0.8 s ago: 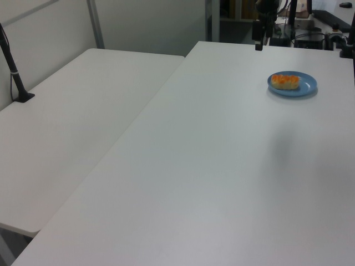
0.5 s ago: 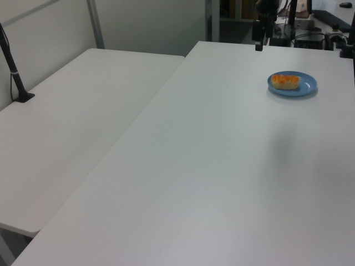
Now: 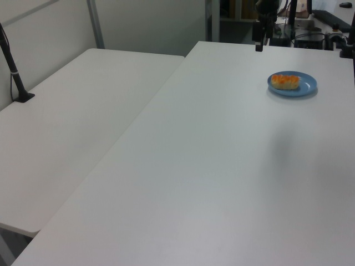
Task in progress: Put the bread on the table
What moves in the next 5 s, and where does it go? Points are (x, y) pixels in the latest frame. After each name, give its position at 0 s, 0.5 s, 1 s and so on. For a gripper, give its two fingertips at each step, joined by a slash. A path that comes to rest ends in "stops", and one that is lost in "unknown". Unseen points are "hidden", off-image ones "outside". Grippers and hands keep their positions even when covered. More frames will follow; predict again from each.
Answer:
orange-topped bread loaf: (285, 82) (285, 82) (285, 82) (285, 82) (285, 82) (285, 82) (280, 74) (263, 68) (241, 75) (233, 84) (231, 85)
black robot gripper: (259, 51)/(264, 45) (267, 43)/(272, 38) (281, 50)/(284, 44) (285, 67)/(288, 60) (285, 81)/(287, 72) (285, 85)/(287, 76) (279, 78)/(281, 70) (262, 73)/(264, 65) (239, 79)/(242, 71) (227, 84)/(231, 76) (219, 80)/(225, 72)

